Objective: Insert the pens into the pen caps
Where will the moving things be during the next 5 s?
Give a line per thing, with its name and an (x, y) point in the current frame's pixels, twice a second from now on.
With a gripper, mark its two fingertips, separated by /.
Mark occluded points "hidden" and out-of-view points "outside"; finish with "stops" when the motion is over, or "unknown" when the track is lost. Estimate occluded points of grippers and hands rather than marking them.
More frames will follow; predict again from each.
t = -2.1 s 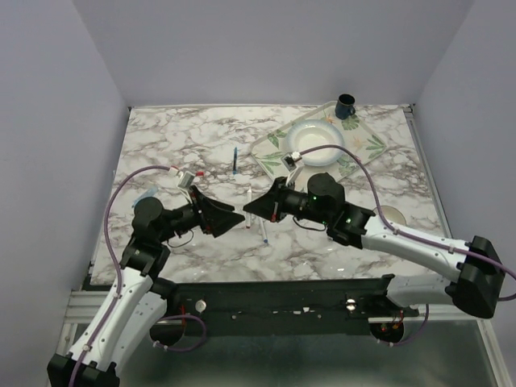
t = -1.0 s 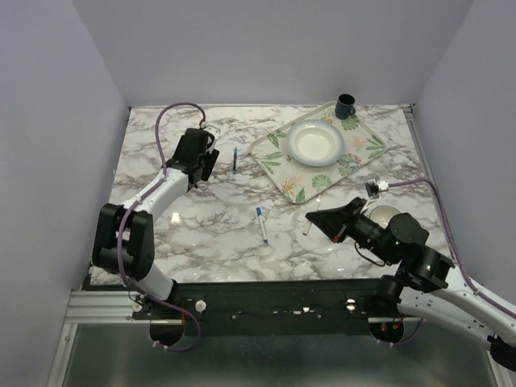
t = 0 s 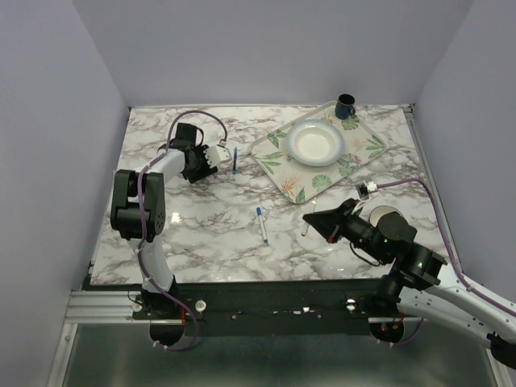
white pen with red tip: (309, 218) (311, 216) (319, 217) (316, 222) (293, 227) (262, 227) (242, 230) (236, 231) stops
red pen cap: hidden hidden hidden hidden (243, 177) (233, 191) (231, 198) (230, 200) (229, 201) (228, 203) (229, 206)
robot's left gripper: (197, 167)/(201, 177) (201, 173)/(201, 175) (212, 186)/(212, 186) (226, 190)/(226, 190) (244, 177)/(244, 177) (232, 192)/(232, 192) (231, 198)/(231, 198) (231, 200)/(231, 200) (230, 200)/(230, 200) (229, 202)/(229, 202) (230, 206)/(230, 206)
robot's right gripper: (306, 213)/(306, 213) (309, 213)/(309, 213) (315, 214)/(315, 214) (316, 219)/(316, 219) (289, 226)/(289, 226) (260, 228)/(260, 228) (237, 234)/(237, 234) (232, 233)/(232, 233) stops

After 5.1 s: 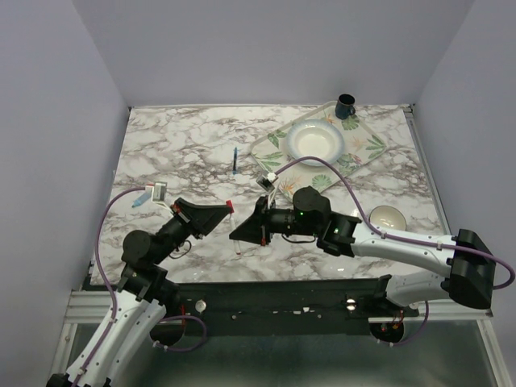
white pen with red tip: (235, 232) (238, 234) (239, 226) (243, 229) (246, 233) (249, 236) (248, 238) (247, 239) (244, 231) (247, 221) (248, 213)
red pen cap: (230, 206) (231, 213) (234, 206) (238, 210) (241, 213) (244, 216) (242, 218) (240, 220) (234, 210) (235, 202) (235, 194)
robot's left gripper: (231, 207)/(231, 207) (232, 213)/(232, 213) (234, 214)/(237, 216) (233, 194)/(238, 201) (240, 195)/(241, 206) (243, 198)/(245, 208) (245, 207)/(245, 211) (243, 214)/(243, 214) (237, 204)/(237, 204) (237, 195)/(237, 195) (238, 188)/(238, 188)
robot's right gripper: (231, 233)/(231, 233) (236, 233)/(236, 233) (236, 226)/(236, 226) (244, 228)/(244, 228) (245, 234)/(245, 234) (245, 236)/(245, 236) (243, 238)/(243, 238) (243, 237)/(243, 237) (239, 227)/(239, 227) (244, 216)/(244, 216) (243, 208)/(243, 208)

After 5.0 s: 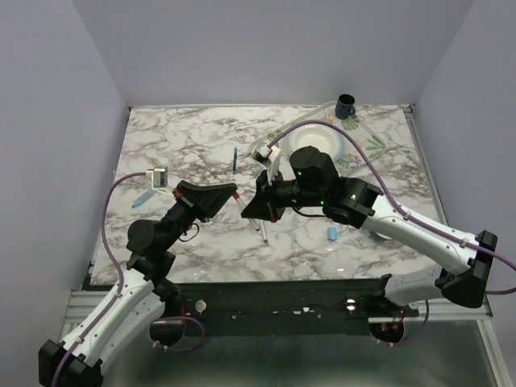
white pen with red tip: (248, 213) (253, 209) (256, 205) (260, 201) (269, 199) (279, 202) (277, 216) (243, 213) (235, 234) stops
red pen cap: (235, 194) (241, 189) (244, 184) (248, 181) (256, 180) (265, 181) (272, 193) hidden hidden hidden (237, 221)
robot's left gripper: (238, 188)/(238, 188) (244, 182)/(244, 182) (248, 177)/(248, 177) (253, 175)/(253, 175) (260, 176)/(260, 176) (269, 176)/(269, 176) (274, 183)/(274, 183) (244, 188)/(244, 188) (238, 213)/(238, 213) (231, 205)/(247, 202) (163, 189)/(181, 174)
robot's right gripper: (243, 208)/(243, 208) (248, 203)/(248, 203) (252, 198)/(252, 198) (255, 194)/(255, 194) (264, 193)/(264, 193) (274, 196)/(274, 196) (273, 190)/(276, 177) (308, 216)/(320, 204) (305, 214)/(320, 207) stops

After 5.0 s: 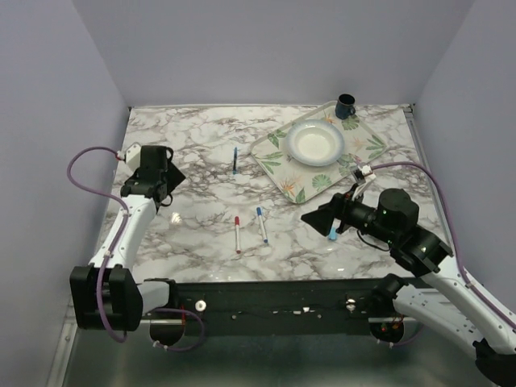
light blue highlighter: hidden (144, 198) (144, 198) hidden hidden hidden (184, 191) (237, 183) (250, 189) (263, 196) (274, 196)
robot's left gripper: (159, 192)/(177, 177) (128, 199)/(135, 176) (149, 202)/(145, 183) (149, 200)/(146, 187) (150, 200)/(149, 193) (152, 196)/(152, 194) (185, 193)/(186, 191) (240, 187)/(243, 187) (261, 203)/(263, 204) (265, 202)/(267, 203) (275, 208)/(279, 213)
robot's right gripper: (303, 215)/(318, 207) (300, 210)/(316, 201) (298, 201)/(315, 192) (300, 199)/(318, 191) (304, 201)/(321, 192) (313, 207)/(331, 197) (313, 210)/(330, 200) (293, 195)/(310, 193) (266, 189)/(279, 188) (261, 192)/(263, 192) (272, 191)/(272, 191)

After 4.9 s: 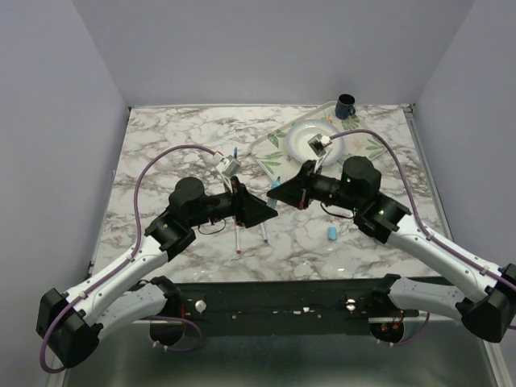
light blue highlighter: (273, 194) (275, 202) (273, 202) (244, 192) (229, 188) (226, 187) (224, 190) (222, 202) stops
light blue highlighter cap: (331, 233) (331, 233) (331, 233) (331, 233) (331, 233) (331, 233) (322, 222) (286, 178) (238, 175) (219, 181) (217, 173)
robot's left gripper: (272, 206)/(277, 211) (280, 213)/(280, 213) (276, 212)/(276, 212) (247, 199)/(247, 199) (231, 196)/(231, 196) (229, 195)/(229, 195) (229, 199)/(229, 199) (226, 212)/(226, 212) stops
robot's right gripper: (269, 192)/(269, 192) (270, 197)/(270, 197) (283, 194)/(294, 190) (312, 213)/(331, 216) (328, 232)/(342, 234) (331, 231)/(336, 232) (328, 224)/(333, 225) (280, 172)/(285, 173) (231, 174)/(235, 174) (218, 179)/(223, 179) (215, 172)/(220, 171)

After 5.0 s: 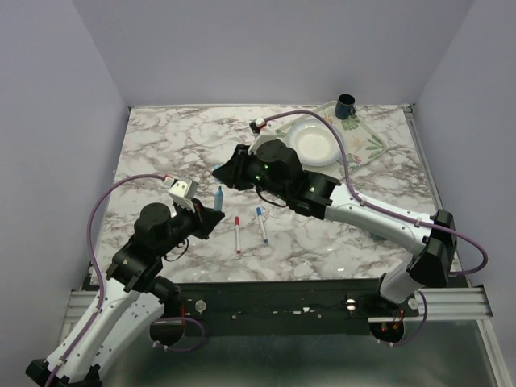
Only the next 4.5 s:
light blue highlighter: (218, 202) (218, 203) (218, 206) (217, 209) (219, 206) (224, 208) (229, 221) (232, 228) (234, 230) (240, 230)
light blue highlighter cap: (217, 173) (221, 181) (219, 187) (218, 192) (221, 191) (227, 193) (232, 207) hidden hidden (242, 215)
robot's left gripper: (223, 212)/(223, 212) (223, 213)/(223, 213) (222, 215)/(222, 215) (220, 219)/(220, 219) (224, 219)/(224, 219) (229, 210)/(229, 210) (238, 231)/(238, 231) (239, 237)/(239, 237) (240, 240)/(240, 240) (245, 238)/(245, 238)
robot's right gripper: (215, 172)/(220, 172) (219, 179)/(224, 179) (215, 188)/(220, 187) (214, 193)/(220, 193) (219, 196)/(224, 196) (213, 210)/(234, 202) (225, 209)/(240, 195) (223, 209)/(231, 196) (225, 215)/(225, 214) (230, 215)/(231, 213)

